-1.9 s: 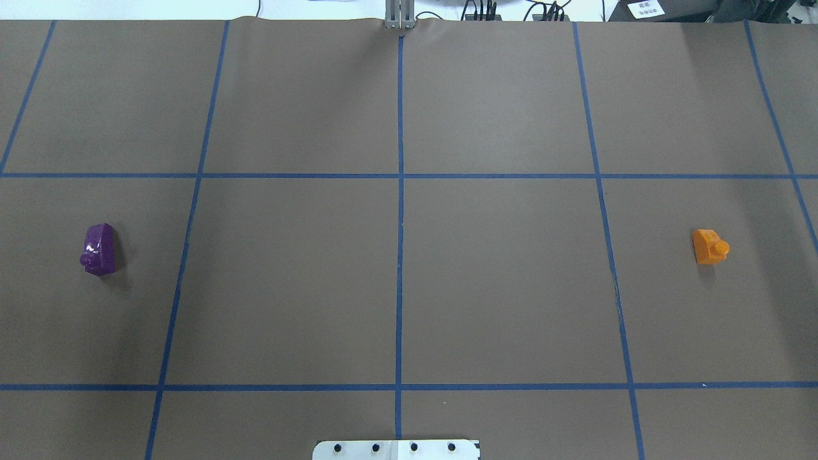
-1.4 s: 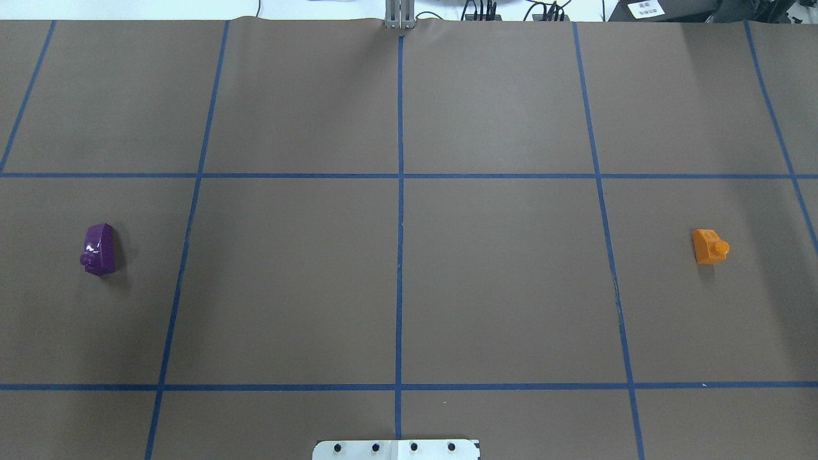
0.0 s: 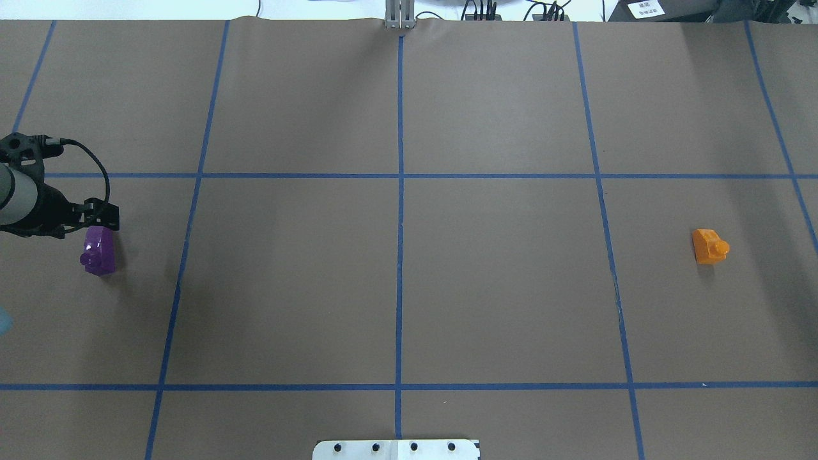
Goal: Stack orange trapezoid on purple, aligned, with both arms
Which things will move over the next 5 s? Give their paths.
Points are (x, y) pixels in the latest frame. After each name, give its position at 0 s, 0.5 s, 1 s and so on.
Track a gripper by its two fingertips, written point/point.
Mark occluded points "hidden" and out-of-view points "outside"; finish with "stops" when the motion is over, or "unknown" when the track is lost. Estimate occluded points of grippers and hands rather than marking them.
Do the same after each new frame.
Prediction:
purple trapezoid block: (98, 249) (98, 249) (99, 249) (105, 245) (217, 215) (330, 184) (367, 187) (387, 196) (405, 204) stops
robot's left gripper: (65, 230)/(116, 224) (59, 257)/(110, 251) (72, 268)/(115, 264) (101, 263)/(120, 261) (182, 222)/(200, 223) (316, 196)/(334, 200) (385, 199)/(401, 205) (389, 206)/(404, 213) (388, 213)/(408, 220) (365, 175)/(408, 187) (347, 146)/(393, 155)
robot's right gripper: outside outside outside outside outside outside outside (793, 179)/outside (765, 193)/(811, 200) (731, 205)/(779, 209) (699, 233)/(748, 231)

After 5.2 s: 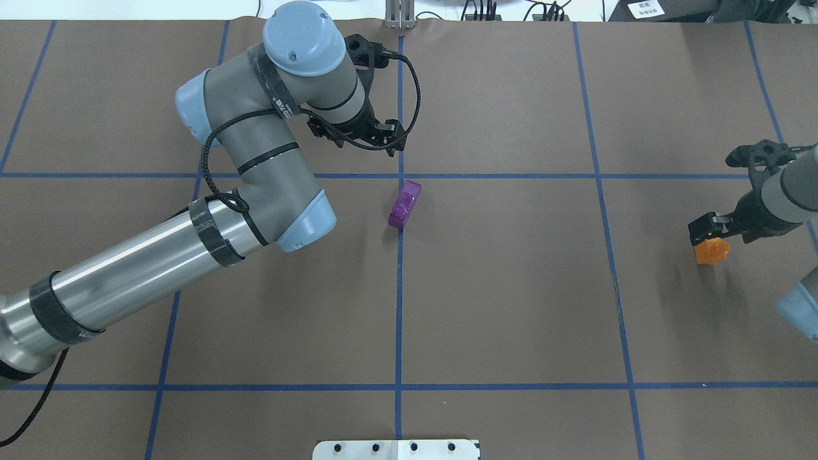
orange trapezoid block: (709, 247) (709, 247) (707, 245) (680, 226) (592, 189) (488, 176) (426, 181) (403, 188) (399, 195) stops
robot's left gripper: (345, 143)/(391, 152) (342, 140)/(389, 149) (339, 137)/(386, 146) (296, 115)/(344, 127) (150, 106)/(196, 128) (18, 102)/(64, 128) outside/(34, 131) outside/(30, 135) stops
robot's right gripper: (693, 241)/(742, 238) (691, 247)/(736, 244) (697, 251)/(715, 250) (676, 239)/(693, 239) (584, 182)/(602, 184) (468, 171)/(487, 176) (414, 179)/(431, 187) (396, 185)/(413, 192) (392, 195)/(408, 202) stops

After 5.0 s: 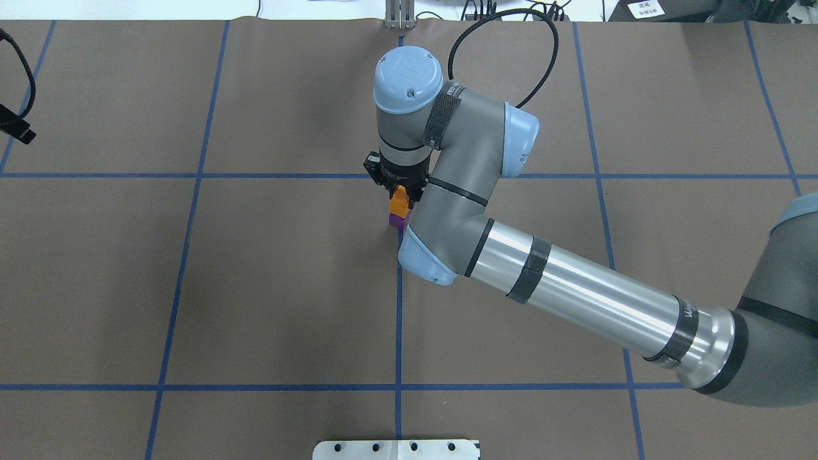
robot's left gripper: outside/(29, 138) outside/(29, 138) outside/(29, 138) outside/(29, 138) outside/(30, 138) outside/(22, 139) outside outside outside outside outside
robot's right gripper: (395, 199)/(411, 206) (396, 201)/(411, 208) (393, 203)/(409, 210) (392, 206)/(408, 213) (384, 197)/(410, 208) (377, 158)/(424, 180) (503, 138)/(554, 153) (671, 139)/(721, 142) (807, 158)/outside outside outside

